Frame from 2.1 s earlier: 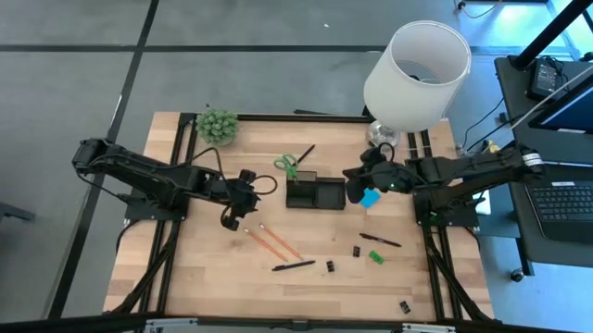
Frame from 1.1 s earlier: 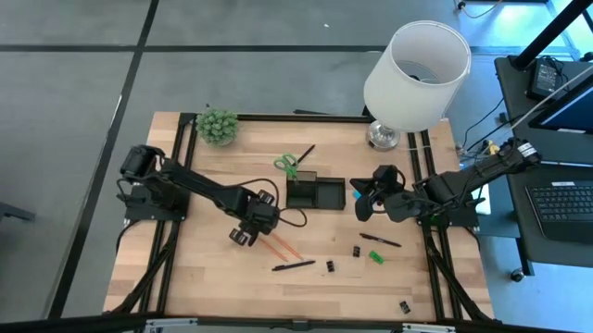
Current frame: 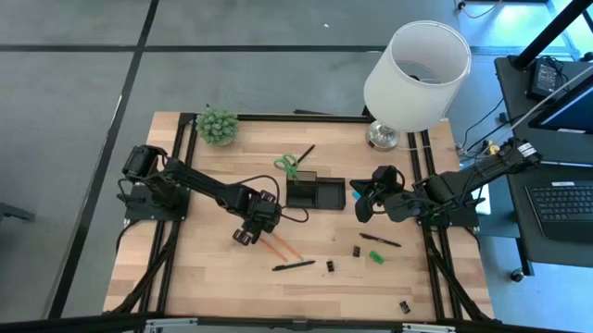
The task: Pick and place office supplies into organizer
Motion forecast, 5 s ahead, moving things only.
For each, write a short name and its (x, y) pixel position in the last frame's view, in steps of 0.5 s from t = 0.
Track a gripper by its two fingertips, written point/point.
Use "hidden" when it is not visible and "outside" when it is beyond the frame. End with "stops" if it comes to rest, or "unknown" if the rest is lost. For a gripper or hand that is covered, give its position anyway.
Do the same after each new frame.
orange pencil: (282, 242) (282, 242) (282, 242) (281, 233) (280, 216) (280, 200) (284, 183) (288, 167) (291, 165) (294, 174) (296, 178)
robot's left gripper: (264, 221)/(260, 227) (262, 223)/(258, 229) (262, 225)/(259, 229) (261, 226)/(261, 227) (260, 217)/(260, 217) (263, 169)/(263, 169) (271, 154)/(271, 154) (268, 141)/(268, 142) (272, 143)/(271, 143) (276, 149)/(276, 149) (283, 161)/(282, 161)

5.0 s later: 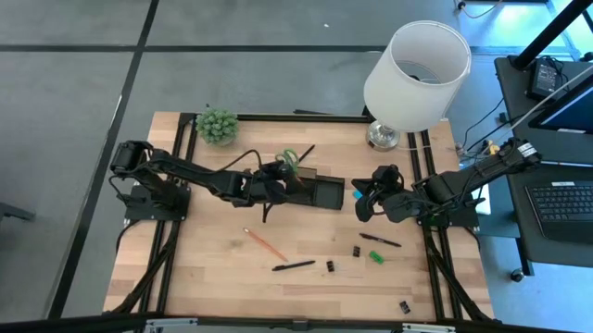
orange pencil: (266, 245) (266, 245) (266, 245) (266, 245) (266, 245) (266, 245) (266, 245) (266, 245) (266, 245) (266, 245) (274, 224)
robot's left gripper: (283, 161)/(282, 161) (285, 161)/(282, 162) (278, 151)/(275, 153) (253, 200)/(250, 206) (242, 221)/(238, 227) (246, 228)/(242, 233) (247, 225)/(244, 230) (247, 227)/(244, 232) stops

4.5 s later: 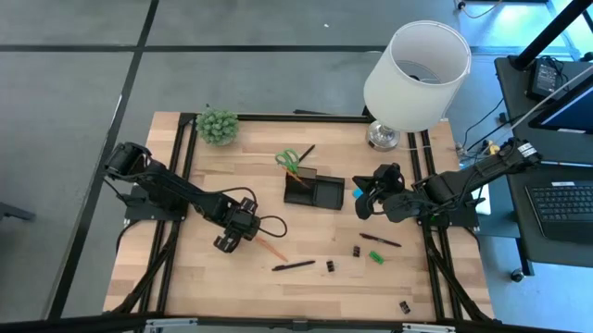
orange pencil: (266, 245) (274, 224) (282, 202) (288, 182) (290, 169) (293, 168) (294, 173) stops
robot's left gripper: (247, 227)/(244, 232) (246, 230)/(245, 231) (251, 208)/(250, 209) (261, 160)/(261, 161) (263, 146)/(262, 147) (267, 146)/(267, 146) (276, 153)/(275, 154) (279, 155)/(276, 157) (276, 149)/(273, 152) (273, 167)/(274, 174) (279, 237)/(276, 249)

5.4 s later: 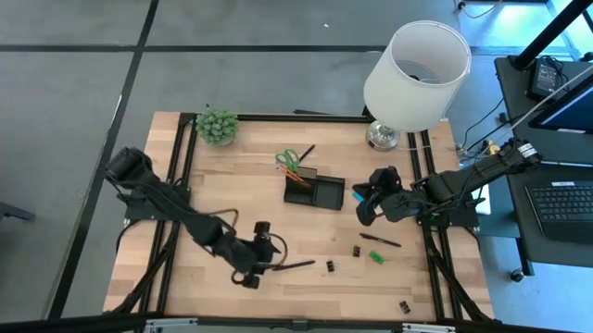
black pen: (294, 265) (294, 265) (294, 265) (294, 265) (294, 267) (294, 268) (294, 268) (293, 259) (292, 254) stops
robot's left gripper: (281, 254)/(279, 265) (278, 265)/(277, 276) (279, 262)/(279, 273) (276, 259)/(277, 270) (274, 262)/(275, 272) (274, 264)/(275, 269) (275, 266)/(275, 268) (274, 263)/(274, 263) (279, 254)/(279, 256) (281, 248)/(282, 258) (278, 249)/(280, 258)

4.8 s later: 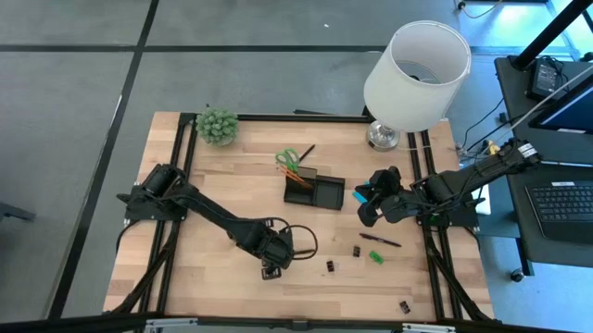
black pen: (293, 253) (293, 253) (293, 254) (295, 258) (298, 265) (298, 267) (297, 268) (298, 265) stops
robot's left gripper: (275, 246)/(277, 256) (278, 253)/(280, 262) (280, 258)/(281, 267) (280, 262)/(281, 271) (282, 270)/(283, 277) (286, 272)/(286, 279) (282, 270)/(283, 276) (281, 259)/(281, 264) (283, 256)/(283, 260) (283, 257)/(283, 264) (281, 261)/(281, 264)

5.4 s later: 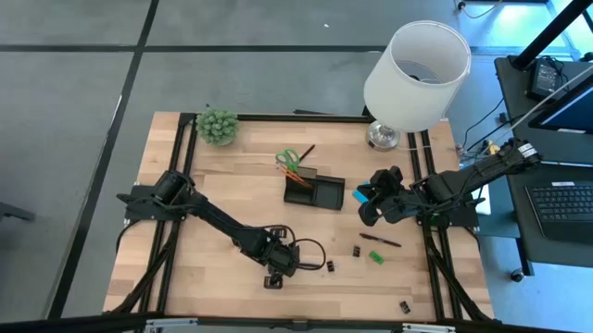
black pen: (299, 265) (297, 262) (296, 260) (295, 256) (299, 216) (299, 184) (300, 175) (300, 179) stops
robot's left gripper: (282, 261)/(281, 264) (281, 257)/(281, 259) (280, 256)/(280, 258) (279, 253)/(279, 254) (281, 213)/(280, 214) (282, 166)/(281, 167) (280, 154)/(279, 155) (283, 158)/(283, 158) (282, 156)/(282, 156) stops

